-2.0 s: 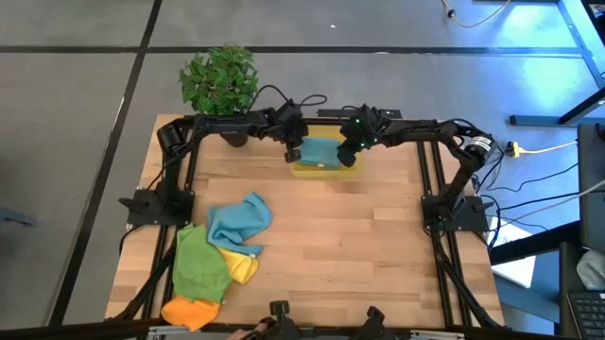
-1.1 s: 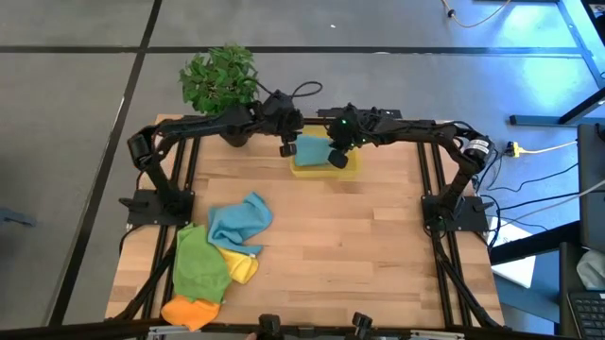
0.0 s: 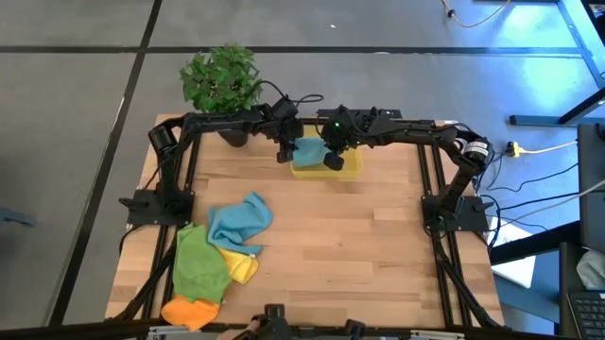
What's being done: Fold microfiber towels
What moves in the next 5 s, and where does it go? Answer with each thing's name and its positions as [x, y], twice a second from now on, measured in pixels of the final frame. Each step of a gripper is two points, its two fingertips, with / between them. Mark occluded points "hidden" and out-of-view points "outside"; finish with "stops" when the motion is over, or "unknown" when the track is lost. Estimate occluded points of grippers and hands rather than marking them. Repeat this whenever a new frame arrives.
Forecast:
folded teal towel: [312, 151] [314, 153] [318, 143] [319, 138] [318, 144] [318, 155] [320, 160] [323, 171] [321, 177] [320, 170] [320, 160]
robot's left gripper: [298, 140]/[298, 149] [301, 146]/[301, 146] [304, 134]/[304, 134] [304, 123]/[304, 123] [305, 142]/[305, 142] [307, 145]/[307, 145] [308, 152]/[308, 152] [309, 164]/[309, 164] [305, 177]/[305, 177] [304, 158]/[304, 158] [305, 155]/[305, 155]
robot's right gripper: [326, 145]/[326, 145] [334, 145]/[334, 144] [337, 133]/[338, 132] [338, 123]/[338, 123] [337, 149]/[338, 149] [335, 149]/[335, 148] [337, 158]/[337, 158] [340, 163]/[339, 163] [338, 173]/[338, 172] [336, 155]/[336, 155] [335, 148]/[335, 147]

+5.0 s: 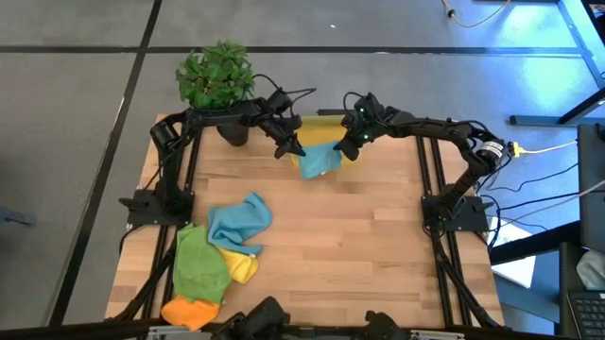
folded teal towel: [320, 160] [320, 149] [321, 145] [323, 139] stops
robot's left gripper: [305, 155]/[305, 155] [307, 141]/[307, 141] [304, 137]/[304, 137] [304, 131]/[305, 135] [311, 131]/[312, 137] [316, 162]/[316, 171] [280, 206]/[280, 215] [258, 246]/[259, 255] [235, 271]/[237, 280] [218, 302]/[224, 308] [214, 299]/[221, 305]
robot's right gripper: [335, 147]/[335, 147] [337, 137]/[338, 137] [337, 139]/[337, 139] [341, 132]/[343, 130] [340, 127]/[347, 120] [334, 141]/[338, 130] [332, 197]/[331, 184] [337, 228]/[335, 214] stops

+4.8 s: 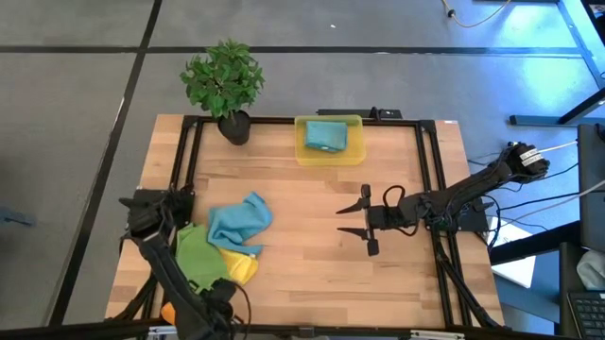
green towel: [199, 266] [199, 266] [200, 264] [214, 262] [240, 259] [241, 259] [243, 259] [244, 259] stops
light blue towel: [237, 223] [237, 223] [237, 223] [242, 219] [252, 215] stops
robot's left gripper: [209, 300]/[217, 305] [212, 290]/[219, 295] [214, 285]/[214, 285] [268, 254]/[268, 254] [300, 242]/[300, 242] [296, 242]/[296, 242] [295, 242]/[295, 242] [282, 261]/[282, 261] [266, 279]/[267, 283] [270, 280]/[273, 286] [270, 275]/[274, 281]
robot's right gripper: [337, 229]/[336, 214] [337, 229]/[336, 214] [336, 225]/[335, 210] [336, 224]/[335, 209] [327, 235]/[325, 221] [304, 256]/[301, 243] [297, 258]/[295, 245] [294, 249]/[294, 248] [294, 248]/[294, 248] [294, 249]/[294, 249] [291, 243]/[291, 243]

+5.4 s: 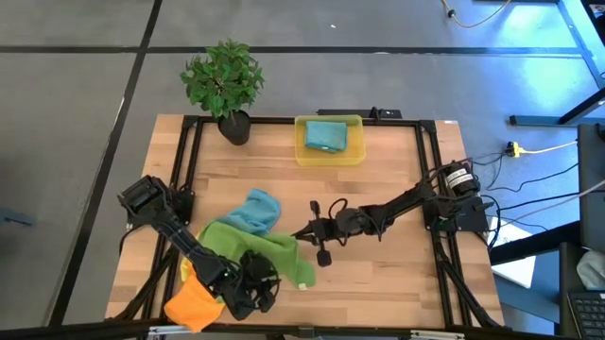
robot's left gripper: [278, 274]/[281, 280] [281, 263]/[284, 270] [281, 259]/[285, 266] [281, 260]/[285, 266] [282, 259]/[286, 265] [289, 248]/[291, 256] [293, 219]/[295, 227] [292, 221]/[294, 231] [301, 234]/[300, 244] [305, 238]/[304, 246] [301, 249]/[301, 249]

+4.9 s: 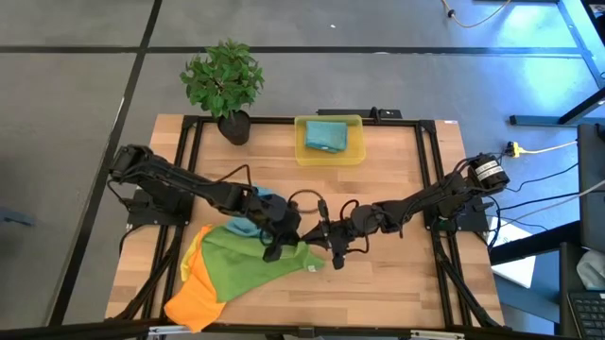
robot's left gripper: [302, 248]/[302, 248] [298, 237]/[298, 237] [299, 232]/[299, 232] [299, 228]/[299, 228] stops
robot's right gripper: [299, 242]/[299, 241] [304, 236]/[301, 223] [314, 234]/[313, 217] [324, 244]/[322, 229] [331, 254]/[328, 238] [332, 255]/[328, 239] [331, 266]/[326, 251] [323, 281]/[318, 266] [318, 273]/[316, 263] [321, 276]/[318, 267] [320, 270]/[319, 263]

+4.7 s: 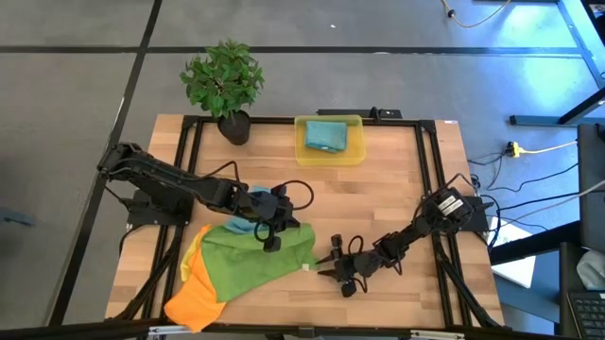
green towel: [251, 256] [252, 256] [269, 245] [313, 204] [340, 170] [339, 179] [322, 226] [326, 225] [333, 220] stops
light blue towel: [257, 212] [257, 212] [262, 212] [264, 214] [267, 216] [266, 216] [266, 215] [264, 214] [262, 211] [242, 204] [240, 203]
robot's left gripper: [300, 225]/[300, 225] [300, 224]/[300, 224] [309, 202]/[309, 202] [308, 160]/[308, 160] [303, 135]/[303, 135] [308, 184]/[308, 184] [300, 239]/[300, 239] [288, 243]/[289, 248] [263, 223]/[267, 230] [252, 214]/[256, 221] [311, 247]/[312, 256]
robot's right gripper: [320, 272]/[318, 264] [320, 268]/[320, 267] [331, 243]/[331, 243] [366, 177]/[366, 177] [395, 142]/[395, 142] [380, 169]/[380, 169] [362, 222]/[362, 222] [374, 201]/[374, 201] stops

